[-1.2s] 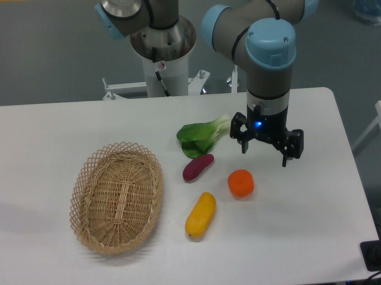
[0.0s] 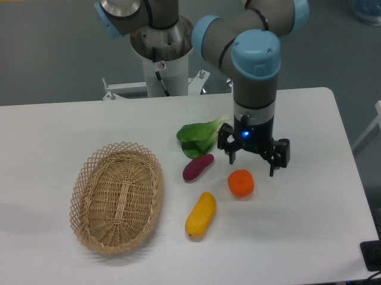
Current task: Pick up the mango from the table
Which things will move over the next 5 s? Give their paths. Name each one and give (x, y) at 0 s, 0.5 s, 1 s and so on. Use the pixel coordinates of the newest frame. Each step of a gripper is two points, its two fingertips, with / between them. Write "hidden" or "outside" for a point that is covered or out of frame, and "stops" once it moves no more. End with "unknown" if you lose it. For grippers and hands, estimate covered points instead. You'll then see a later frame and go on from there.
yellow mango: (201, 215) (201, 215) (201, 215) (201, 215) (201, 215) (201, 215) (200, 215) (197, 214) (198, 213) (227, 186) (253, 155)
gripper: (273, 173)/(236, 162) (243, 184)/(207, 174) (219, 193)/(187, 180) (219, 201)/(188, 188) (216, 208)/(186, 195) (213, 217)/(184, 203) (210, 218)/(182, 204) (209, 218)/(185, 207) (207, 218)/(192, 211) (236, 193)/(219, 185) (265, 161)/(248, 151)

